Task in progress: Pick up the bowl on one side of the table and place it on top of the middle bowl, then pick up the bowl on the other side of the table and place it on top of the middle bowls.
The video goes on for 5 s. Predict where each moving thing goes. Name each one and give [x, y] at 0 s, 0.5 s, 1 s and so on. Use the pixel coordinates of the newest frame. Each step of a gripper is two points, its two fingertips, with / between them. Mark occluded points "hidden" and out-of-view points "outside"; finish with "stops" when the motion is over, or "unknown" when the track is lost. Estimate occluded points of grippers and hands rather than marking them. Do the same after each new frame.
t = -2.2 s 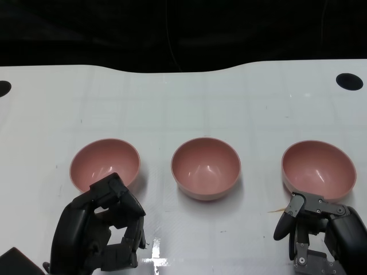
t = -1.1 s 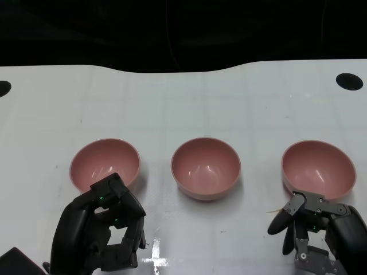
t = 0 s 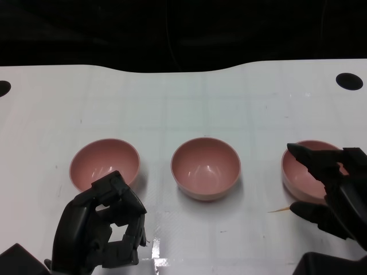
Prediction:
pink bowl: [318, 172] [321, 170] [325, 168] [298, 143] [269, 126] [230, 142] [207, 154] stops
pink bowl: [206, 168] [206, 168] [206, 168] [206, 168] [206, 168] [206, 168] [207, 166] [206, 161] stops
left gripper: [144, 245]/[145, 213] [144, 245]/[145, 213] [144, 245]/[145, 213] [144, 245]/[145, 213] [144, 245]/[145, 213] [144, 246]/[145, 214] [144, 246]/[146, 214] [145, 246]/[146, 214] [145, 246]/[147, 214] [144, 243]/[145, 212] [144, 233]/[146, 206]
right gripper: [291, 207]/[288, 146] [297, 205]/[294, 163] [303, 204]/[300, 180] [280, 180]/[278, 156] [256, 165]/[253, 141] [226, 180]/[219, 157] [208, 191]/[197, 170] [205, 190]/[189, 162] [214, 184]/[195, 139] [236, 197]/[217, 153] [261, 223]/[241, 191]

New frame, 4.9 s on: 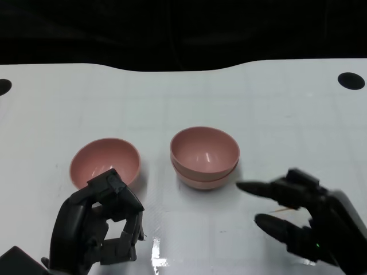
pink bowl: [105, 169] [105, 169] [105, 169] [105, 169] [101, 168] [107, 155] [129, 130] [173, 109] [198, 119] [203, 137] [205, 150]
left gripper: [142, 239]/[143, 210] [148, 215]/[151, 184] [130, 209]/[134, 131] [119, 208]/[132, 143] [113, 200]/[126, 167] [121, 184]/[128, 156] [141, 164]/[143, 135] [176, 147]/[180, 118] [193, 153]/[206, 126] [186, 163]/[214, 137] [184, 171]/[221, 134]
right gripper: [255, 218]/[237, 184] [278, 240]/[257, 212] [283, 248]/[265, 216] [283, 246]/[265, 214] [280, 247]/[263, 214] [279, 247]/[263, 214] [280, 247]/[263, 215] [280, 249]/[263, 216] [279, 251]/[262, 219] stops

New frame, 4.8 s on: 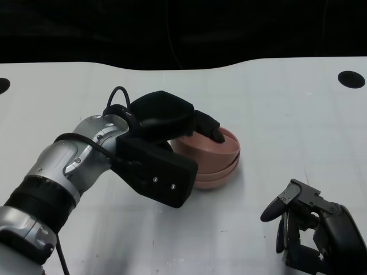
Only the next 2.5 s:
left gripper: [182, 166]/[222, 141] [186, 179]/[219, 124] [176, 178]/[189, 125] [162, 183]/[164, 153] [150, 225]/[153, 190] [147, 233]/[148, 196]

